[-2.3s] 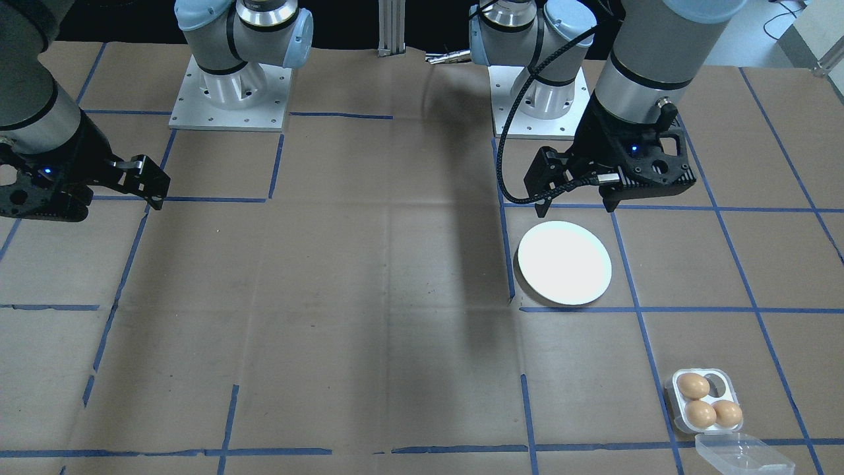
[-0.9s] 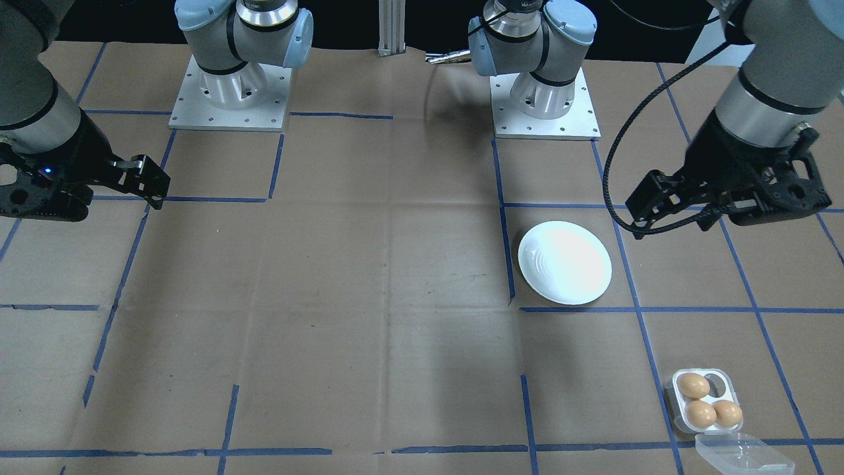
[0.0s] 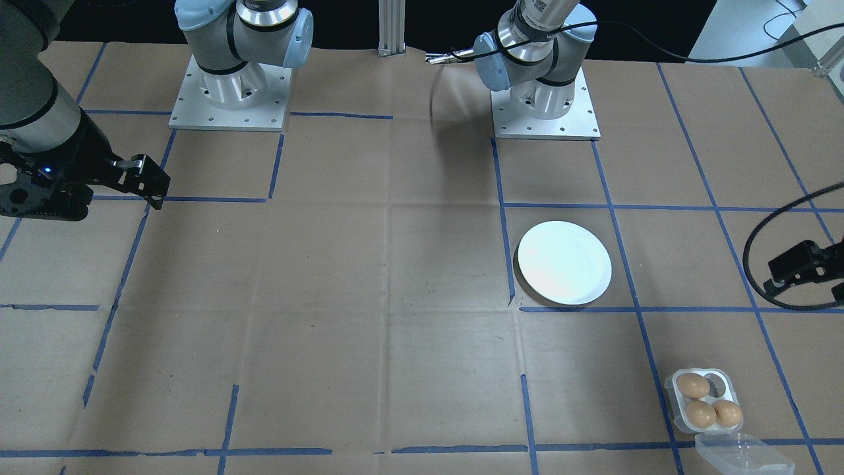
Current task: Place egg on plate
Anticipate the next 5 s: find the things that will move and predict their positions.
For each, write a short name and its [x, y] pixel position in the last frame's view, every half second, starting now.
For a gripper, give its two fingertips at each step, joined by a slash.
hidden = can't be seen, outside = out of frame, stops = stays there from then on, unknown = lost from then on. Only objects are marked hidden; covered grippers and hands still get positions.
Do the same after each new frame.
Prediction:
brown egg: [694, 385] [694, 385] [694, 385] [694, 385] [694, 385] [695, 386] [696, 386] [700, 384] [713, 375] [674, 342] [598, 293]
robot's left gripper: [833, 291]/[770, 286] [793, 345]/[737, 340] [744, 377]/[692, 372] [723, 386]/[675, 383] [719, 387]/[674, 387] [713, 387]/[680, 387] [704, 387]/[685, 387] [698, 386]/[694, 386] [708, 382]/[708, 382] [694, 348]/[694, 348] [596, 296]/[596, 296]

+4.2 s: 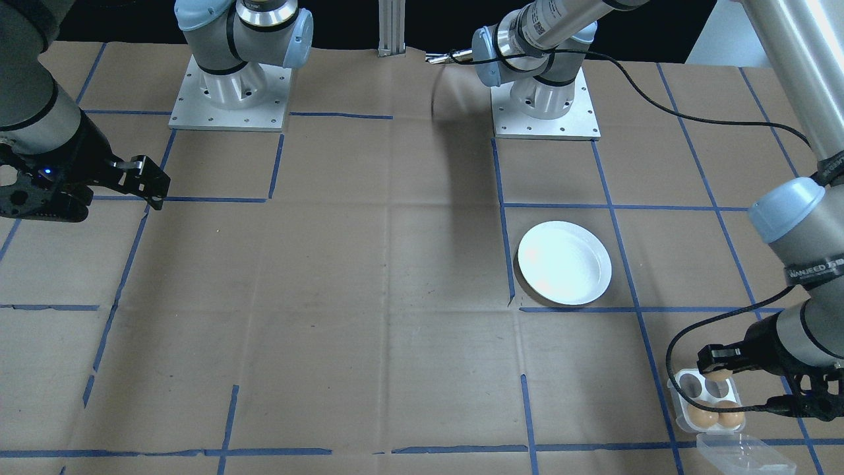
brown egg: [719, 371] [642, 321] [566, 272] [549, 268] [552, 275] [559, 283] [559, 290] stops
robot's left gripper: [714, 370]/[714, 370] [655, 328]/[655, 328] [567, 275]/[567, 275] [558, 267]/[536, 269] [572, 264]/[527, 269] [606, 263]/[557, 271] [669, 277]/[615, 285] [765, 334]/[710, 341] [801, 377]/[742, 369] [803, 398]/[744, 367] [802, 430]/[750, 385]

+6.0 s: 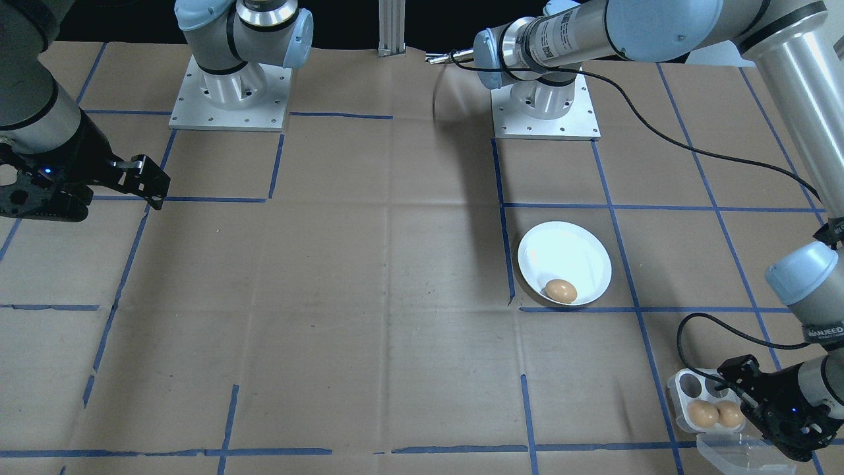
brown egg: [729, 413] [730, 414] [730, 414] [729, 414] [727, 413] [731, 400] [736, 387] [739, 372] [683, 335] [626, 298] [577, 266]
robot's left gripper: [766, 432]/[722, 388] [755, 432]/[714, 390] [747, 429]/[713, 393] [741, 424]/[716, 398] [738, 419]/[721, 402] [739, 416]/[727, 405] [749, 414]/[739, 404] [747, 371]/[737, 363] [670, 294]/[662, 287] [603, 266]/[590, 257] [603, 273]/[562, 247]

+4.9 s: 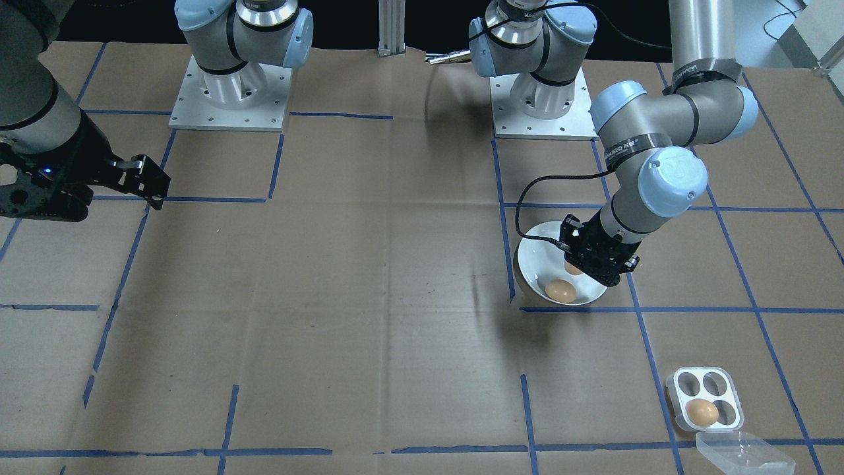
brown egg: [576, 265] [585, 272] [594, 279] stops
brown egg: [702, 412] [702, 412] [702, 412] [702, 412] [702, 412] [702, 412] [702, 412] [702, 412] [702, 412] [709, 405] [718, 398]
robot's left gripper: [603, 273]/[562, 246] [623, 283]/[578, 258] [683, 299]/[626, 279] [747, 329]/[688, 324] [794, 388]/[734, 389] [759, 424]/[706, 428] [724, 417]/[674, 422] [724, 412]/[682, 416] [713, 408]/[687, 411] [704, 408]/[696, 409] [710, 403]/[708, 403]

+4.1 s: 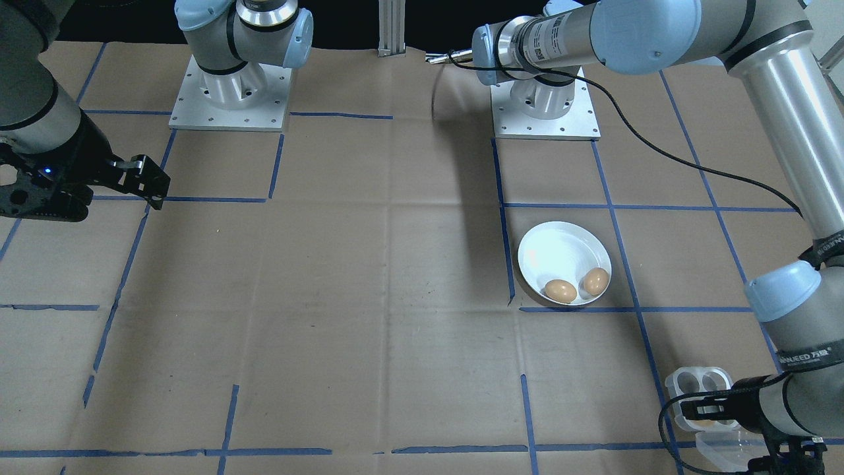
brown egg: [702, 412] [710, 404] [719, 397] [707, 348] [655, 305] [598, 269] [580, 271] [568, 272] stops
robot's left gripper: [712, 408]/[688, 411] [703, 408]/[697, 408] [713, 401]/[711, 401] [714, 350]/[714, 350] [656, 274]/[656, 274] [598, 263]/[598, 263] [601, 256]/[558, 263] [603, 255]/[558, 261] [640, 249]/[589, 257] [629, 207]/[572, 215] [594, 184]/[535, 190]

